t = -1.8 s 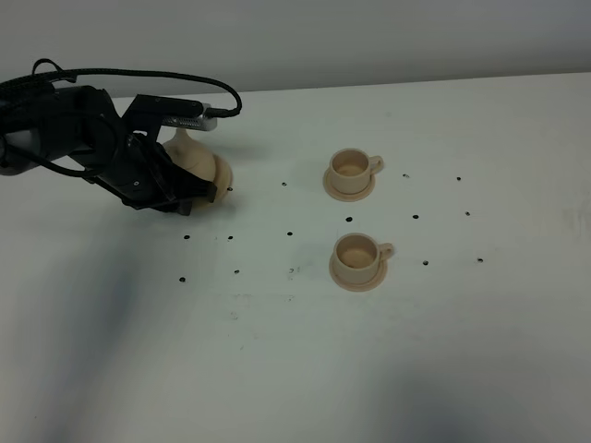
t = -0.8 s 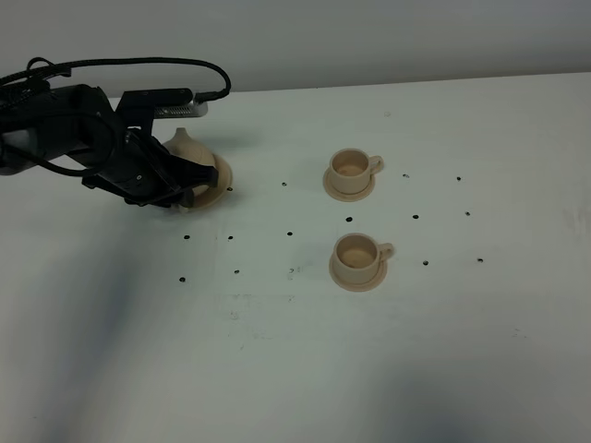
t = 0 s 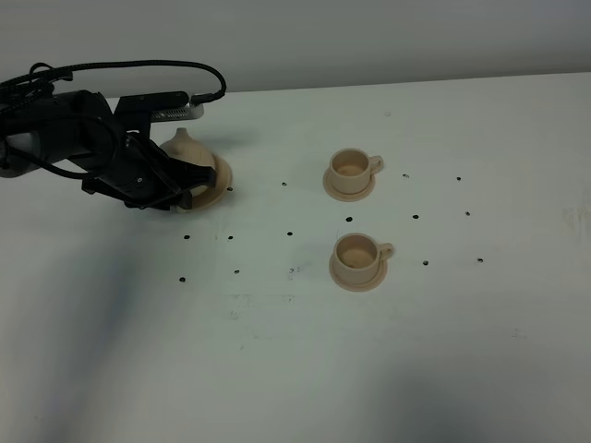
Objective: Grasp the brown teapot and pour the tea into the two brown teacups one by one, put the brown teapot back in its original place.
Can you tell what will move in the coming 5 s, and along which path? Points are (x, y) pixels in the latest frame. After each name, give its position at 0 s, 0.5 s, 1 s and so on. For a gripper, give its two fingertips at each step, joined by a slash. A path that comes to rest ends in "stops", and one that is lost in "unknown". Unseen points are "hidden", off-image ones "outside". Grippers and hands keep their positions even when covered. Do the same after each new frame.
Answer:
brown teapot: (187, 167) (186, 167) (185, 167) (184, 167) (184, 166) (184, 166) (189, 167) (192, 165) (198, 152) (211, 149) (223, 148)
black gripper: (185, 203)/(176, 204) (183, 202)/(175, 203) (182, 201)/(174, 202) (181, 200)/(173, 201) (181, 198)/(172, 199) (180, 196)/(172, 197) (183, 196)/(174, 196) (184, 195)/(175, 194) (189, 181)/(181, 181) (199, 180)/(190, 178) (208, 180)/(200, 177)

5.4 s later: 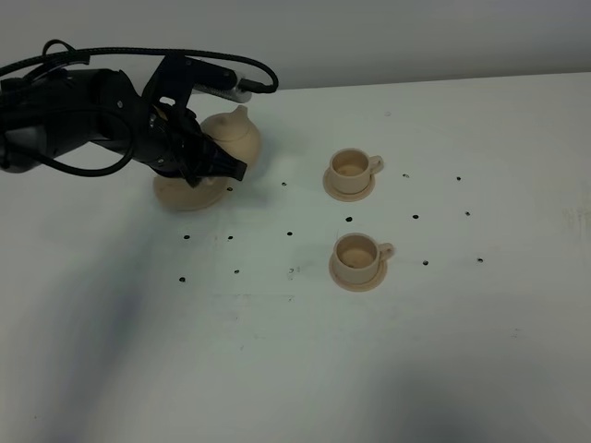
brown teapot: (230, 143) (248, 148) (255, 151) (259, 151) (256, 149) (258, 148) (266, 148) (282, 152) (291, 155) (290, 151) (290, 148)
black gripper: (211, 174)/(204, 172) (226, 175)/(219, 172) (231, 177)/(224, 173) (234, 177)/(227, 173) (231, 174)/(225, 170) (233, 172)/(226, 168) (240, 170)/(234, 165) (254, 173)/(249, 167) (262, 173)/(257, 168) (262, 169)/(256, 163) (262, 165)/(256, 159)

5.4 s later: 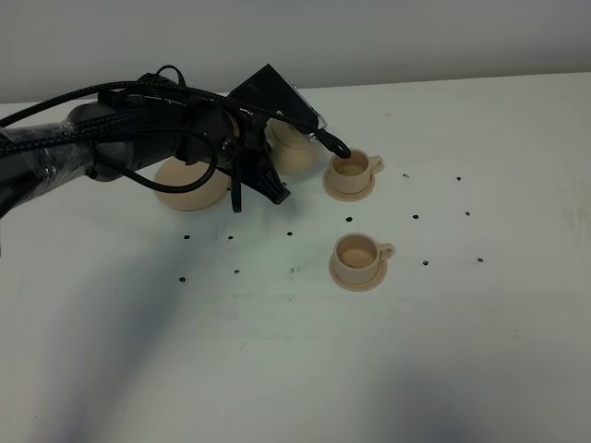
brown teapot: (289, 145) (289, 145) (288, 146) (287, 146) (288, 147) (294, 147) (299, 147) (300, 145) (302, 144) (305, 144) (307, 142)
black gripper: (261, 162)/(256, 156) (260, 161)/(255, 155) (258, 160)/(254, 154) (257, 159)/(253, 153) (257, 158)/(253, 152) (263, 157)/(259, 151) (267, 156)/(264, 150) (267, 153)/(265, 147) (269, 151)/(266, 144) (271, 150)/(269, 142) (272, 147)/(271, 140)

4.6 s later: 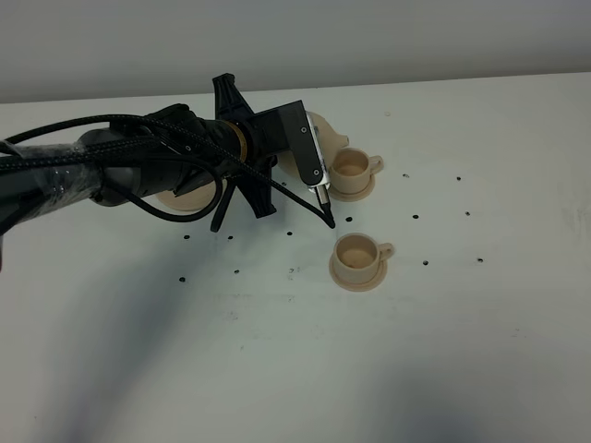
brown teapot: (306, 144) (307, 142) (306, 141) (305, 141) (306, 143) (305, 145) (301, 144) (299, 145) (296, 145) stops
black gripper: (272, 150)/(270, 142) (272, 147)/(271, 140) (271, 146)/(269, 138) (271, 145)/(269, 138) (271, 145)/(270, 138) (270, 146)/(269, 138) (267, 145)/(266, 137) (265, 144)/(264, 137) (262, 144)/(262, 137) stops

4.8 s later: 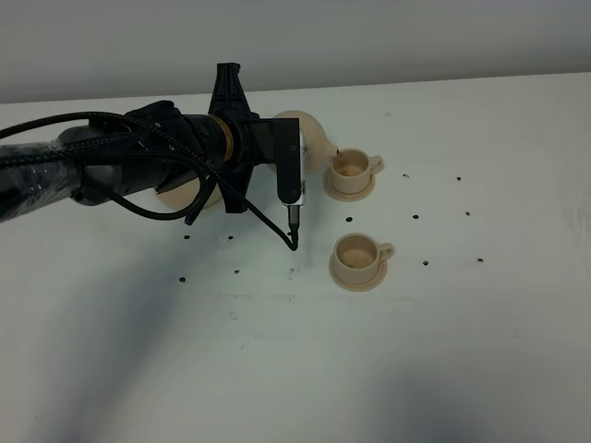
black gripper: (260, 139)/(260, 132) (260, 146)/(260, 139) (263, 140)/(263, 133) (263, 138)/(263, 131) (267, 138)/(267, 131) (271, 137)/(271, 129) (272, 134)/(273, 126) stops

